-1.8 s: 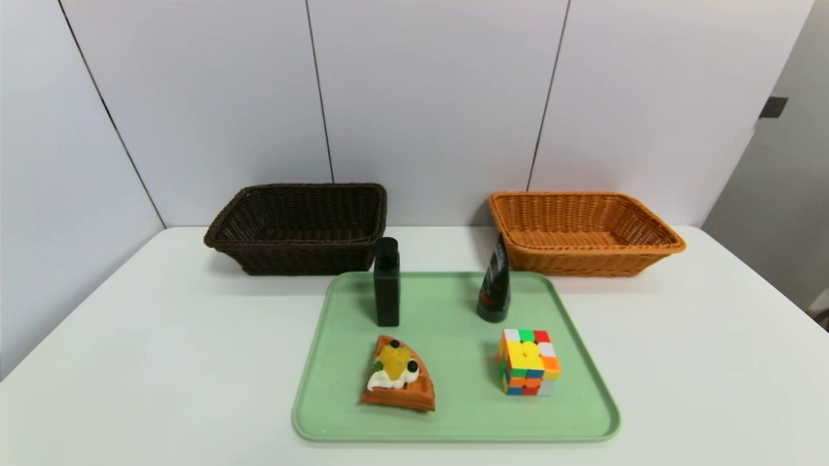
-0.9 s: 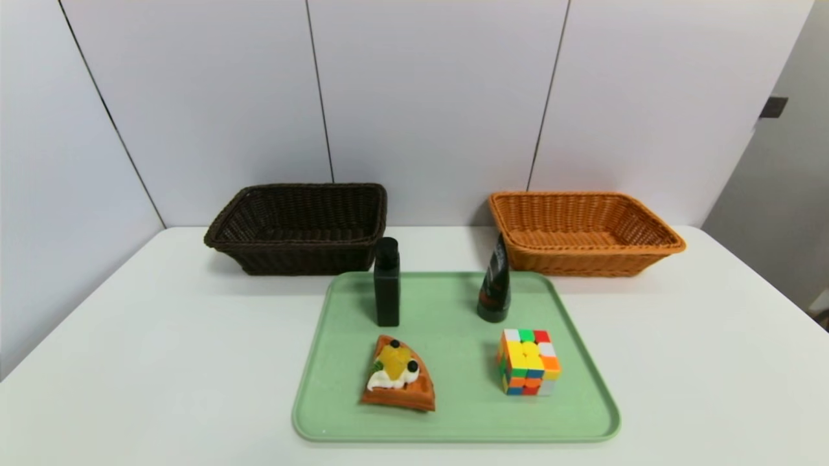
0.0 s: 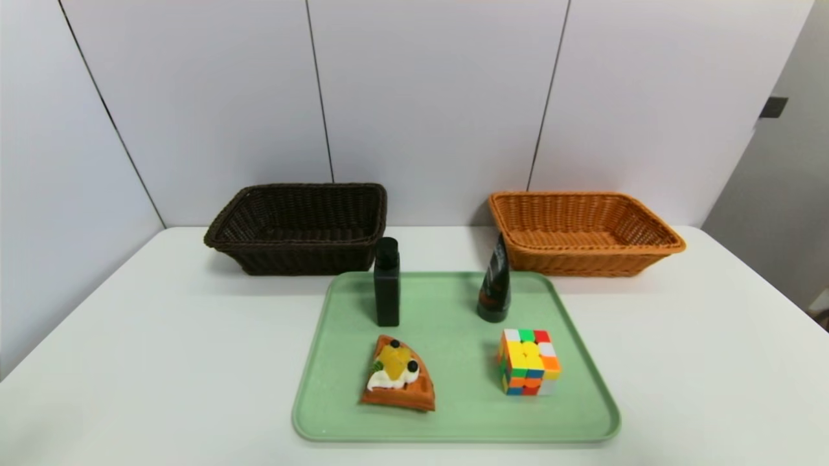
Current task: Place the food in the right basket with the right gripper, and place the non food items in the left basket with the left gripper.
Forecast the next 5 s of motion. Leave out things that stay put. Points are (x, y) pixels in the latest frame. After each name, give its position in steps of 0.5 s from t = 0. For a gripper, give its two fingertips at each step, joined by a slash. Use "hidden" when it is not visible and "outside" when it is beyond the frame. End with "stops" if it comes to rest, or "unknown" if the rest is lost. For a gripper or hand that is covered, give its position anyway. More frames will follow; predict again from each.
left gripper: outside (42, 255)/(0, 241) (87, 276)/(0, 256) (91, 282)/(1, 261) (95, 289)/(3, 266) (98, 295)/(4, 271) (102, 300)/(9, 274) (105, 293)/(12, 268) (112, 282)/(20, 259) (120, 271)/(29, 249) (122, 271)/(32, 250)
right gripper: outside outside (562, 129)/(661, 138) (502, 181)/(592, 184) (441, 233)/(524, 230) (383, 282)/(459, 274) (370, 291)/(440, 285) (347, 302)/(419, 294) (336, 311)/(407, 302) (325, 319)/(396, 310) (332, 314)/(401, 305)

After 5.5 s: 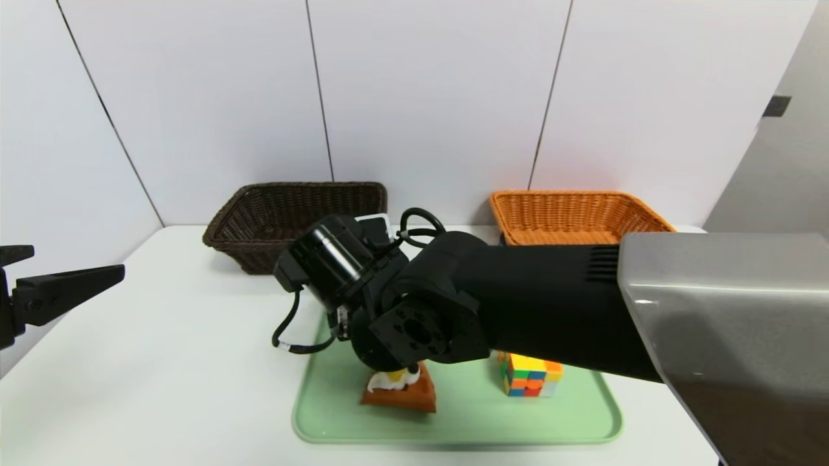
left gripper: (124, 272)/(35, 251) (127, 272)/(38, 251) (129, 272)/(40, 251) (132, 273)/(43, 253) (134, 275)/(46, 255) (135, 277)/(47, 256) (135, 277)/(47, 256) (135, 278)/(47, 257) (140, 286)/(53, 263) (145, 294)/(59, 270) (152, 301)/(67, 275)
right gripper: (339, 308)/(407, 299) (346, 302)/(410, 294) (352, 296)/(413, 289) (357, 294)/(414, 287) (365, 292)/(409, 287) (373, 288)/(400, 286) (373, 281)/(400, 278) (386, 259)/(415, 256) (373, 221)/(401, 219) (360, 184)/(388, 181) (350, 163)/(377, 161)

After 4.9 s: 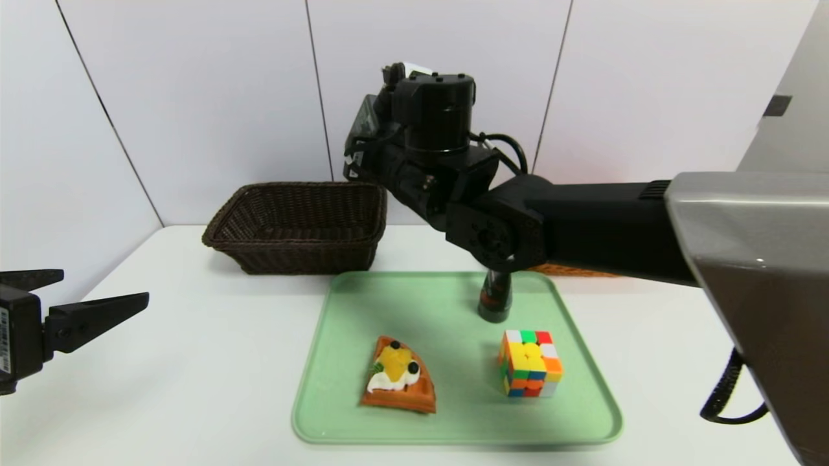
black rectangular bottle: (367, 133) (363, 161) (359, 188) (340, 206) (306, 229) stops
left gripper: (149, 300)/(64, 274) (161, 304)/(78, 275) (174, 307)/(92, 276) (174, 308)/(92, 277) (176, 300)/(94, 269) (180, 267)/(96, 240) (178, 231)/(93, 211) (179, 222)/(94, 203) (169, 259)/(85, 237) (156, 298)/(72, 272) (162, 313)/(80, 283)
right gripper: (351, 157)/(378, 154) (348, 181)/(374, 179) (345, 206)/(370, 203) (342, 208)/(375, 204) (336, 203)/(383, 198) (334, 188)/(384, 183) (352, 148)/(408, 146) (437, 119)/(504, 121) (576, 183)/(649, 175) (688, 250)/(764, 231) (698, 261)/(779, 242)

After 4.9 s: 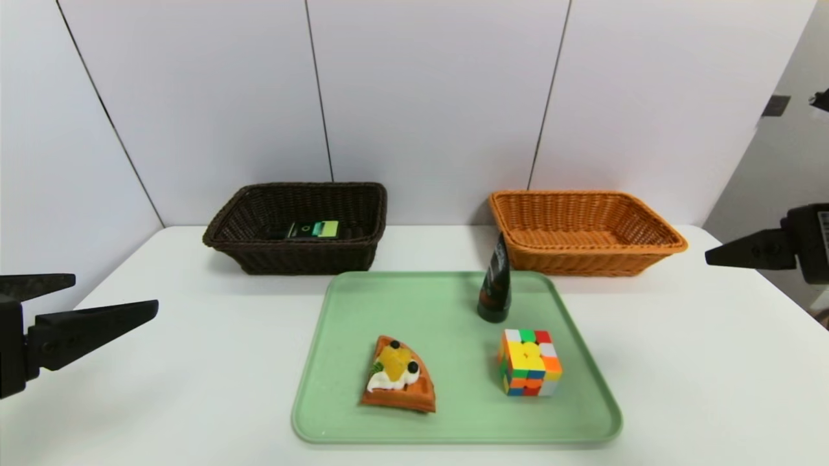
left gripper: (158, 308)/(75, 280) (171, 328)/(93, 293) (218, 316)/(145, 276) (243, 293)/(168, 273) (353, 291)/(276, 271) (469, 291)/(389, 268) (534, 324)/(460, 306) (544, 343)/(470, 330) (547, 349)/(474, 337) (542, 335)/(473, 324) (537, 318)/(469, 310)
right gripper: (706, 256)/(788, 238) (677, 275)/(755, 252) (677, 277)/(756, 254) (674, 281)/(752, 256) (673, 282)/(750, 257) (672, 283)/(749, 259) (676, 282)/(753, 258) (685, 277)/(762, 254) stops

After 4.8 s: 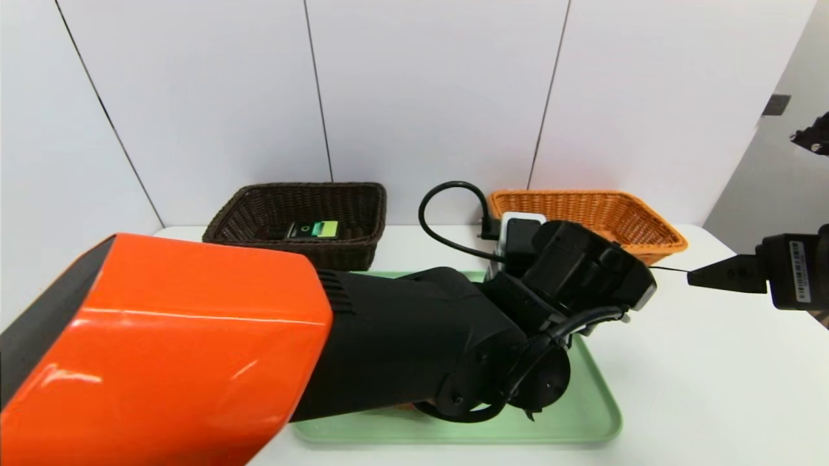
black face wash tube: (494, 281) (494, 281) (494, 281) hidden hidden hidden hidden hidden hidden hidden (273, 158)
left gripper: (539, 322)/(470, 313) (534, 312)/(468, 304) (530, 302)/(466, 295) (524, 291)/(465, 285) (522, 289)/(467, 284) (509, 286)/(481, 282) (506, 285)/(482, 282) (504, 266)/(479, 264) (462, 208)/(437, 206) (384, 137)/(359, 136) (298, 154)/(273, 155)

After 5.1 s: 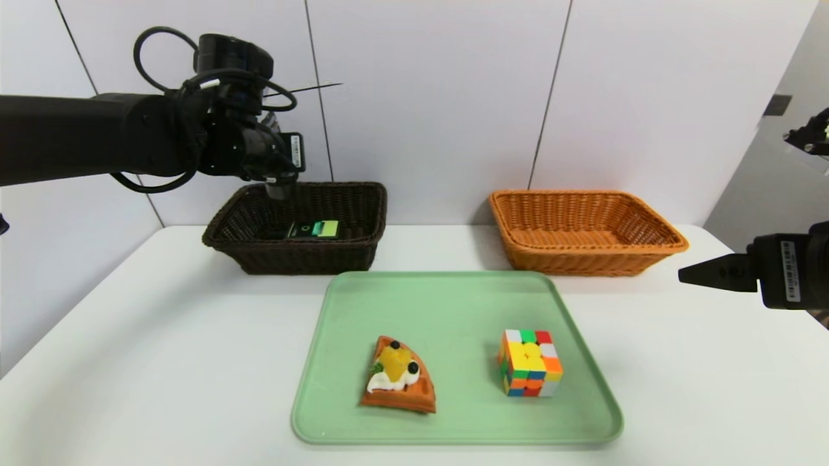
black face wash tube: (273, 158) (267, 180) (269, 203) stops
left gripper: (286, 157)/(262, 158) (280, 178)/(256, 180) (281, 199)/(256, 201) (282, 203)/(256, 204) (291, 206)/(246, 208) (283, 170)/(234, 174) (269, 136)/(212, 141) (256, 177)/(189, 178) (213, 261)/(137, 254) (157, 315)/(76, 311) (123, 338)/(39, 342)
right gripper: (677, 274)/(753, 252) (676, 274)/(750, 252) (676, 274)/(750, 252) (675, 274)/(749, 252) (674, 276)/(746, 254) (670, 276)/(745, 253) (636, 243)/(723, 220) (556, 212)/(642, 195) (443, 258)/(510, 240) (380, 318)/(438, 298) (360, 348)/(418, 328)

